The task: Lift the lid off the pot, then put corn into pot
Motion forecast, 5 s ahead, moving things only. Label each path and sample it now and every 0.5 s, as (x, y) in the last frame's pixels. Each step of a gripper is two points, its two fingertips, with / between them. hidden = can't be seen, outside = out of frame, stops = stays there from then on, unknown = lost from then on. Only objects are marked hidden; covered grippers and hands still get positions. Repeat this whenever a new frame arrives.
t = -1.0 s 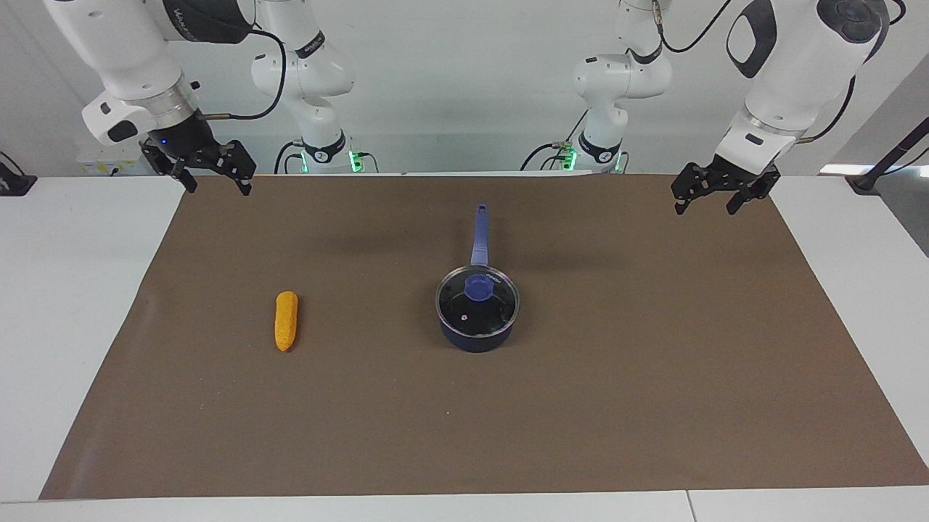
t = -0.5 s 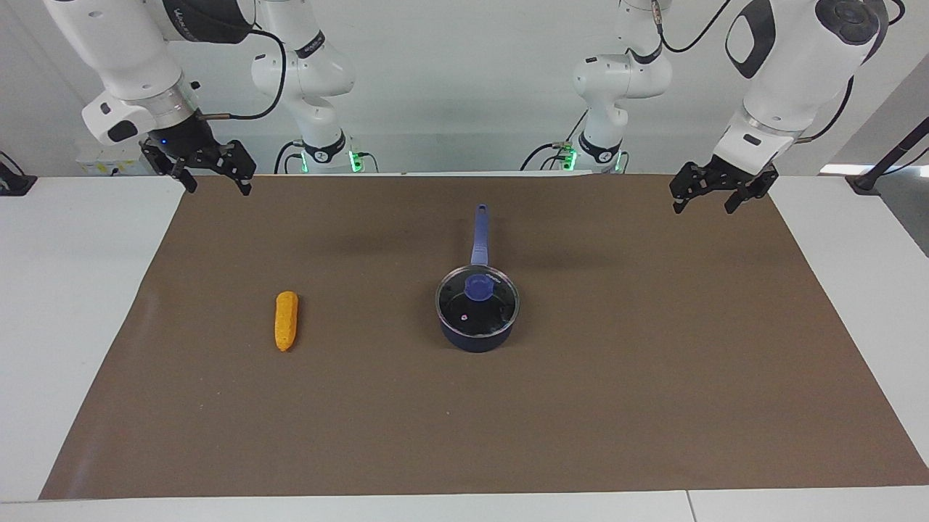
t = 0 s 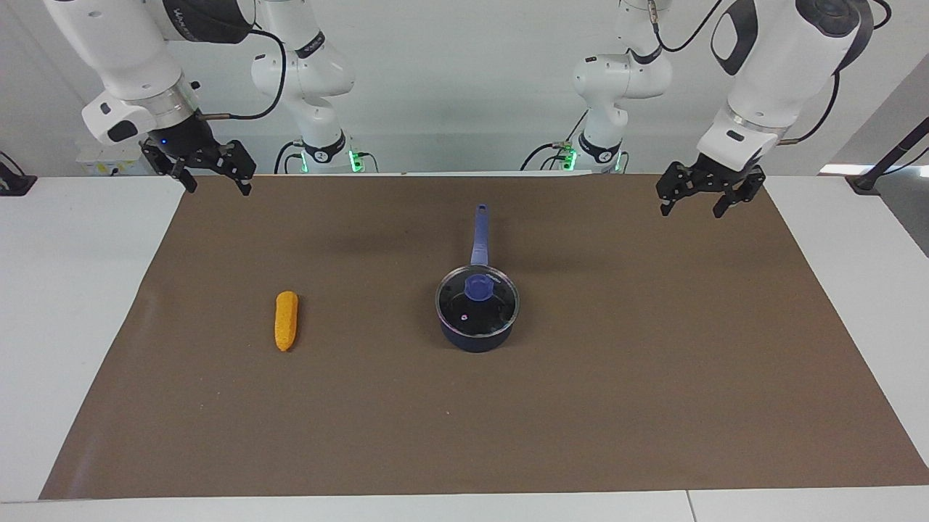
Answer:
glass lid with blue knob: (476, 300) (476, 300) (476, 300) (476, 300) (476, 300) (476, 300) (476, 300) (476, 300) (477, 300) (489, 294) (571, 291)
yellow corn cob: (286, 320) (286, 320) (286, 320) (286, 320) (286, 320) (286, 320) (286, 320) (286, 320) (286, 320) (283, 320) (300, 285)
robot's left gripper: (635, 211)/(685, 215) (518, 244)/(565, 250) (472, 272)/(516, 276) (458, 283)/(501, 287) (454, 288)/(497, 291) (453, 289)/(496, 292) (455, 291)/(496, 292) (463, 293)/(492, 293) (465, 294)/(492, 294) (476, 284)/(504, 283) (562, 282)/(592, 281)
robot's right gripper: (194, 188)/(244, 191) (194, 188)/(244, 191) (195, 193)/(246, 193) (197, 200)/(248, 200) (216, 250)/(265, 248) (243, 307)/(288, 303) (257, 313)/(299, 309) (264, 320)/(300, 316) (269, 321)/(299, 317) (276, 319)/(293, 317) (290, 275)/(310, 271)

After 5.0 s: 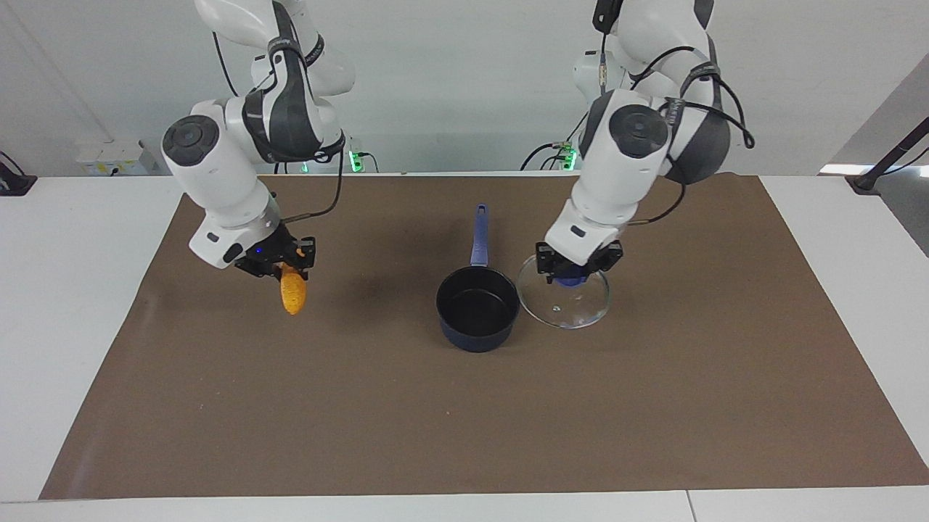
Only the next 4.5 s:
glass lid with blue knob: (563, 290) (681, 303) (709, 310) (695, 315) (689, 312) stops
yellow corn cob: (292, 287) (417, 258) (478, 287) (479, 310) stops
robot's left gripper: (553, 281)/(583, 280) (677, 297)/(706, 297) (706, 304)/(732, 305) (691, 308)/(717, 309) (686, 306)/(710, 307) (681, 304)/(719, 307) (711, 281)/(755, 283) (714, 230)/(761, 231) (688, 202)/(735, 201) (685, 198)/(733, 197)
robot's right gripper: (286, 279)/(306, 275) (410, 250)/(430, 248) (471, 288)/(488, 287) (469, 308)/(486, 307) (463, 305)/(488, 303) (445, 283)/(490, 282) (353, 244)/(404, 244) (241, 227)/(296, 227) (202, 222)/(254, 224) (177, 209)/(229, 212)

